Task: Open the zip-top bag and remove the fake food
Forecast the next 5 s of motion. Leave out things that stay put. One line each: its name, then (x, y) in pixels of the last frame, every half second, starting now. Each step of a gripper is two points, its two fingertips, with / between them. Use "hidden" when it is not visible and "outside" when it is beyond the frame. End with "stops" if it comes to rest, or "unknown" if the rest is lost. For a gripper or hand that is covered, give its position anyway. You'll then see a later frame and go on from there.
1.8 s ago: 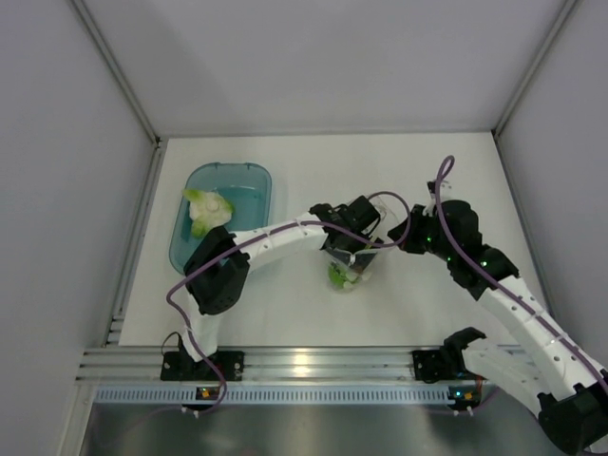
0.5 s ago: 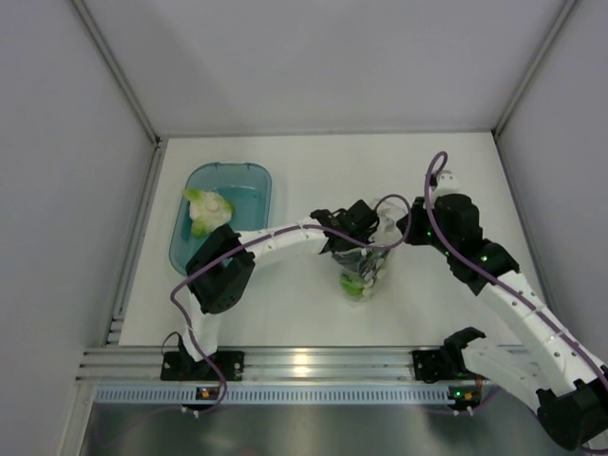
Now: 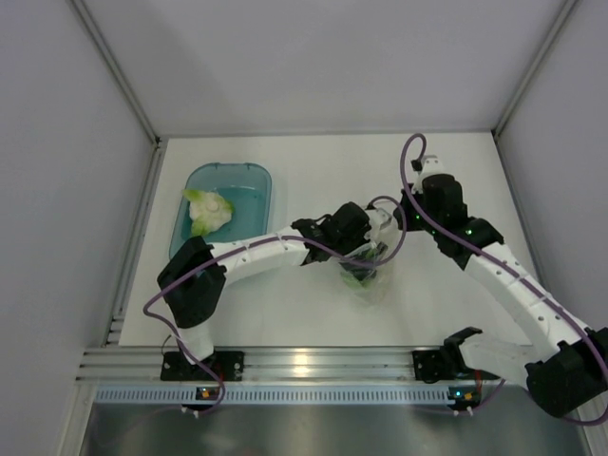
clear zip-top bag: (369, 256) (362, 253) (358, 250) (360, 246) (360, 242) (365, 240) (368, 239) (369, 239) (366, 239) (361, 239) (358, 237)
striped toy watermelon: (360, 271) (359, 255) (361, 240) (368, 226) (363, 212) (283, 188) hidden (244, 199) (245, 205) (246, 211) (247, 211)
green toy apple: hidden hidden (357, 245) (361, 243) (359, 243) (367, 244) (371, 244) (372, 245) (370, 245) stops
robot's left gripper: (354, 258)/(373, 274) (351, 238)/(373, 252) (352, 225)/(377, 234) (358, 216)/(382, 226) (357, 200)/(378, 213) (274, 182)/(304, 180) (213, 200)/(239, 190) (225, 196)/(248, 188) (224, 194)/(252, 183) (241, 171)/(270, 160) (323, 186)/(330, 186)
robot's right gripper: (395, 212)/(396, 212) (382, 220)/(382, 220) (386, 224)/(386, 224) (389, 222)/(389, 222) (393, 222)/(393, 222) (397, 221)/(397, 221) (399, 222)/(399, 222) (398, 223)/(398, 223) (396, 223)/(396, 223) (385, 213)/(385, 213) (377, 211)/(377, 211)

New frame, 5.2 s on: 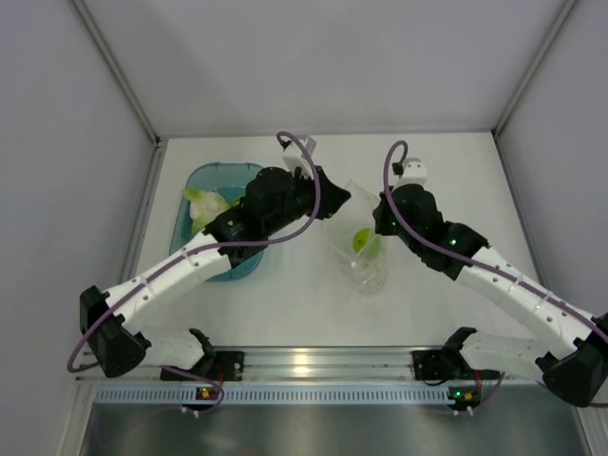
clear zip-top bag: (357, 237) (360, 238) (376, 245) (379, 244) (384, 239) (375, 233) (378, 238) (387, 246) (400, 252) (399, 256) (375, 255)
green toy apple: (367, 243) (365, 241) (382, 254) (383, 252) (382, 244) (377, 253) (385, 263) (398, 274) (416, 283) (421, 285) (392, 284)
robot's left gripper: (345, 192)/(348, 193) (373, 228)/(373, 228) (371, 258)/(371, 258) (374, 275)/(374, 275) (371, 263)/(371, 263) (367, 234)/(376, 237) (367, 246)/(384, 252) (378, 259)/(398, 266) (396, 266)/(419, 274) (400, 268)/(424, 276) (355, 264)/(376, 271)
robot's right gripper: (375, 211)/(376, 211) (375, 209)/(376, 209) (377, 208)/(377, 208) (377, 206)/(377, 206) (386, 209)/(386, 209) (379, 224)/(379, 224) (387, 226)/(387, 226) (394, 229)/(394, 229) (405, 236)/(405, 236) (408, 238)/(408, 238) (382, 237)/(382, 237)

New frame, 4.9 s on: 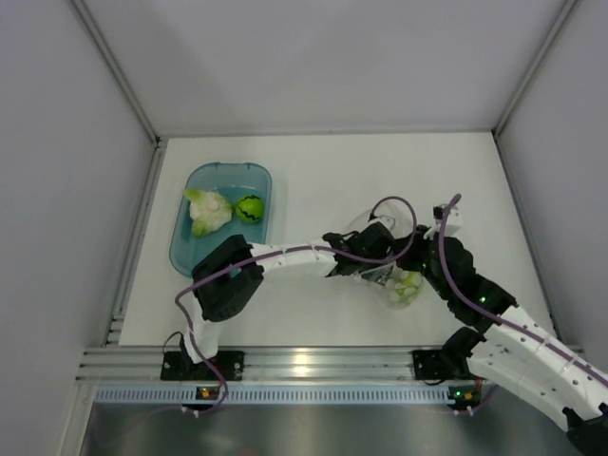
clear zip-top bag: (388, 258) (342, 245) (364, 253) (376, 258) (382, 260) (388, 263) (389, 266) (389, 266) (388, 264) (388, 262) (390, 273)
green toy apple: (406, 286) (355, 277) (374, 280) (381, 280) (383, 282) (388, 287) (385, 289) (384, 289) (384, 288) (378, 285) hidden
robot's left gripper: (366, 271)/(388, 279) (323, 255)/(348, 263) (340, 267)/(365, 277) (360, 266)/(366, 268) (374, 263)/(385, 266) (376, 268)/(400, 274) (373, 273)/(401, 282) (375, 274)/(400, 283) (371, 269)/(396, 278) (372, 271)/(396, 286) (369, 254)/(392, 272)
robot's right gripper: (393, 241)/(393, 241) (356, 227)/(356, 227) (381, 231)/(381, 231) (384, 236)/(384, 236) (394, 236)/(394, 236) (406, 239)/(407, 239) (412, 243)/(412, 243) (411, 244)/(411, 244) (408, 238)/(409, 239) (402, 216)/(402, 216) (394, 229)/(394, 228)

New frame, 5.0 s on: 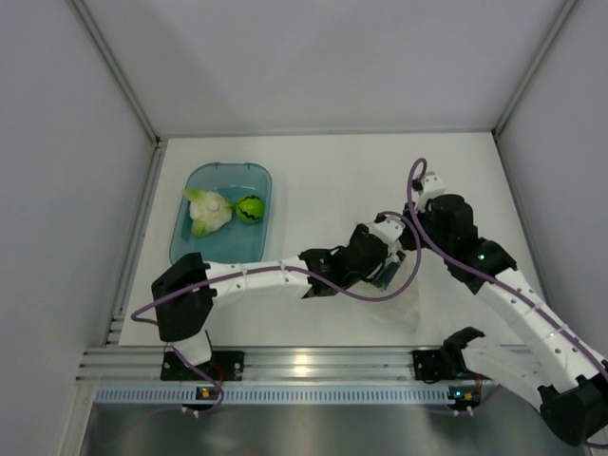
clear zip-top bag: (390, 274) (383, 255) (373, 252) (370, 251) (369, 248) (370, 244) (383, 240) (408, 228) (439, 214) (441, 211) (431, 207)
green toy apple: hidden hidden hidden hidden (359, 230) (288, 201) hidden hidden (234, 246) (229, 245) (226, 237)
robot's left gripper: (368, 253)/(391, 270) (364, 237)/(388, 255) (370, 235)/(396, 249) (377, 232)/(403, 246) (353, 215)/(380, 225) (248, 205)/(276, 197) (206, 233)/(231, 220) (204, 244)/(232, 230) (213, 234)/(242, 220) (200, 220)/(236, 214) (163, 230)/(201, 217)
robot's right gripper: (393, 229)/(394, 229) (408, 220)/(408, 220) (402, 235)/(403, 235) (401, 237)/(401, 237) (402, 235)/(402, 235) (411, 231)/(411, 231) (417, 223)/(418, 223) (434, 201)/(434, 201) (457, 171)/(458, 171) (415, 169)/(435, 168) (417, 155)/(459, 158)

